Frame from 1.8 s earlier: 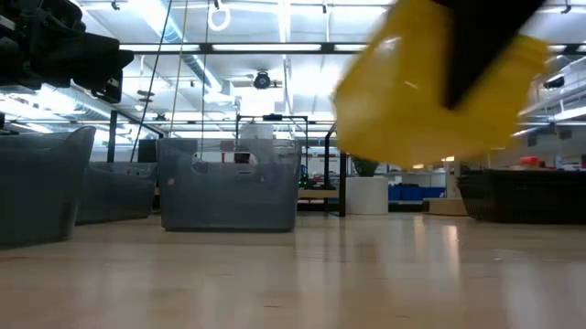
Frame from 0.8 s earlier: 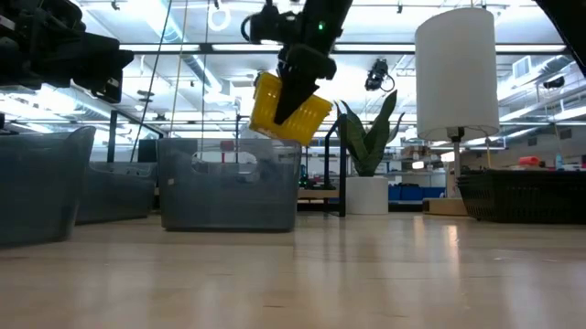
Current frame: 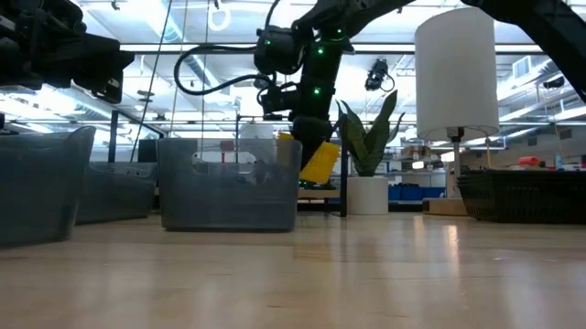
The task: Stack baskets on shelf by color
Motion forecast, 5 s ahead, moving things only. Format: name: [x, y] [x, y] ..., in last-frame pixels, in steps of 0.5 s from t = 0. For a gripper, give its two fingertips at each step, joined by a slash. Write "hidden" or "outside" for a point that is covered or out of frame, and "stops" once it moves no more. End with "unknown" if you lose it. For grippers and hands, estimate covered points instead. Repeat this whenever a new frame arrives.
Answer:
robot's left gripper: [131, 53]/[116, 42] [131, 53]/[116, 42] [131, 53]/[116, 42] [131, 53]/[116, 42] [131, 53]/[116, 42] [128, 34]/[115, 15] [128, 58]/[120, 42] [82, 75]/[71, 60] [14, 121]/outside [28, 139]/outside outside
robot's right gripper: [299, 169]/[299, 169] [302, 171]/[302, 169] [294, 164]/[296, 162] [268, 123]/[270, 122] [290, 47]/[290, 51] [319, 38]/[318, 45] [365, 45]/[364, 52] [386, 55]/[383, 63] [392, 44]/[388, 54] stops

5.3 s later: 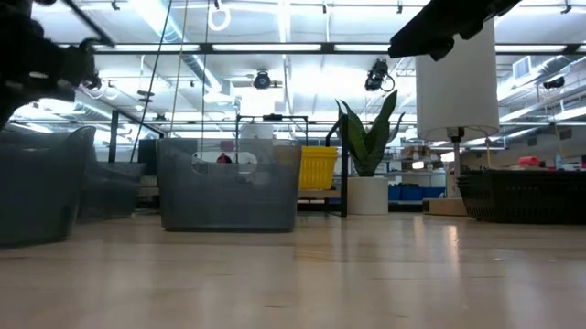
translucent gray basket: [75, 192] [107, 99] [193, 77] [219, 101] [226, 131] [230, 153] [230, 160] stops
translucent gray basket: [38, 187] [38, 187] [38, 187] [38, 187] [38, 187] [38, 187] [38, 187] [38, 187] [38, 187] [41, 185] [60, 149]
robot's left gripper: outside [47, 65]/[46, 64] [162, 50]/[162, 50] [211, 66]/[211, 66] [201, 84]/[201, 83] [190, 83]/[177, 65] [3, 15]/outside outside outside outside outside
robot's right gripper: [392, 44]/[388, 54] [394, 38]/[389, 49] [394, 38]/[389, 49] [394, 39]/[389, 49] [397, 36]/[391, 46] [397, 36]/[391, 46] [403, 30]/[395, 41] [405, 27]/[397, 39] [406, 32]/[399, 45] [413, 19]/[404, 35] [413, 17]/[404, 33]

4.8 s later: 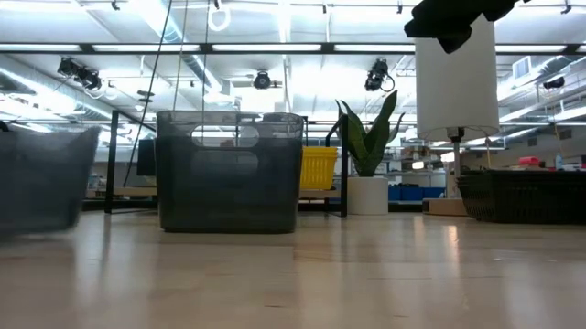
translucent gray basket: [228, 186] [228, 186] [228, 186] [226, 186] [222, 186] [222, 186] [203, 185] [179, 184] [160, 183] [160, 183] [161, 171]
translucent gray basket: [230, 160] [230, 160] [230, 160] [228, 160] [223, 160] [223, 160] [203, 159] [179, 158] [160, 157] [160, 157] [160, 147]
translucent gray basket: [43, 182] [86, 100] [146, 61] [203, 82] [215, 96] [218, 101] [200, 110] [179, 122] [161, 131] [161, 132] [160, 122]
robot's left gripper: outside outside [152, 44]/[152, 44] [234, 50]/[234, 50] [232, 86]/[232, 85] [224, 90]/[217, 77] [217, 88]/[216, 87] [162, 73]/[162, 73] [184, 83]/[176, 69] [174, 145]/[160, 144] [155, 147]/[154, 147]

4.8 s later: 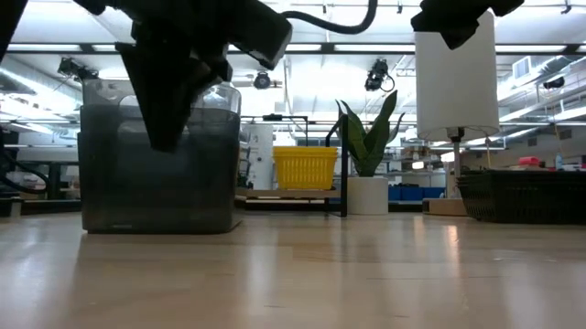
translucent gray basket: [160, 183] [161, 154] [182, 151] [208, 156] [234, 160] stops
translucent gray basket: [160, 157] [160, 131] [181, 131] [207, 139] [233, 147] stops
translucent gray basket: [161, 132] [158, 107] [179, 112] [205, 124] [232, 135] [236, 140] stops
black basket stack: [526, 196] [526, 196] [526, 196] [526, 196] [526, 196] [526, 196] [526, 196] [526, 196] [526, 196] [482, 196] [400, 196]
robot's left gripper: [170, 152]/[165, 152] [149, 121]/[148, 121] [198, 106]/[197, 106] [225, 129]/[225, 129] [239, 136]/[239, 136] [243, 135]/[243, 136] [241, 99]/[239, 101] [262, 41]/[259, 39] [252, 13]/[247, 10] outside outside
robot's right gripper: [421, 11]/[410, 27] [422, 12]/[411, 28] [423, 13]/[411, 29] [424, 11]/[413, 27] [432, 3]/[420, 21] [434, 7]/[422, 25] [434, 51]/[427, 61] [474, 131]/[476, 132] [494, 160]/[498, 158] [459, 201]/[460, 198] [334, 103]/[332, 112]

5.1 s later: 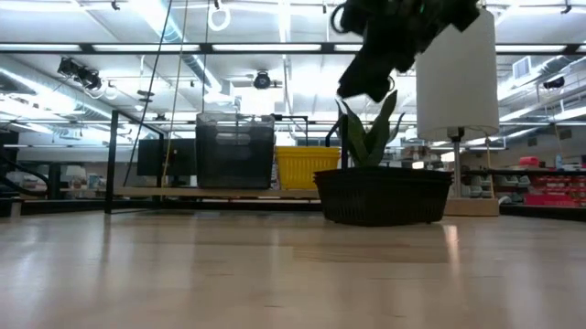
black basket stack: [383, 196] [383, 196] [383, 196] [383, 196] [383, 196] [370, 195] [338, 171] [294, 117] [229, 72] [187, 62] [174, 95]
robot's left gripper: outside outside [329, 29]/[323, 18] [367, 105]/[362, 96] [353, 171]/[340, 170] [350, 188]/[343, 192] [328, 187]/[327, 187] [281, 67]/[279, 65] [213, 54]/[212, 53] [179, 49]/[178, 49] [161, 96]/[160, 96]
robot's right gripper: [341, 84]/[337, 95] [388, 27]/[383, 39] [438, 29]/[431, 40] [459, 37]/[450, 49] [494, 23]/[480, 39] [497, 44]/[483, 60] [524, 34]/[503, 51] [531, 31]/[509, 48] stops

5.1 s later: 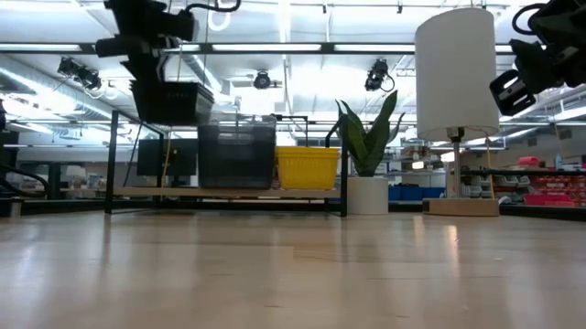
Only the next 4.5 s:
black basket stack: [173, 103] [172, 130] [168, 146] [167, 167] stops
robot's left gripper: [166, 102]/[166, 102] [168, 130]/[167, 131] [166, 140]/[164, 141] [168, 136]/[166, 141] [169, 137]/[166, 142] [171, 140]/[169, 144] [175, 140]/[173, 143] [197, 94]/[197, 93] [206, 29]/[205, 22] outside

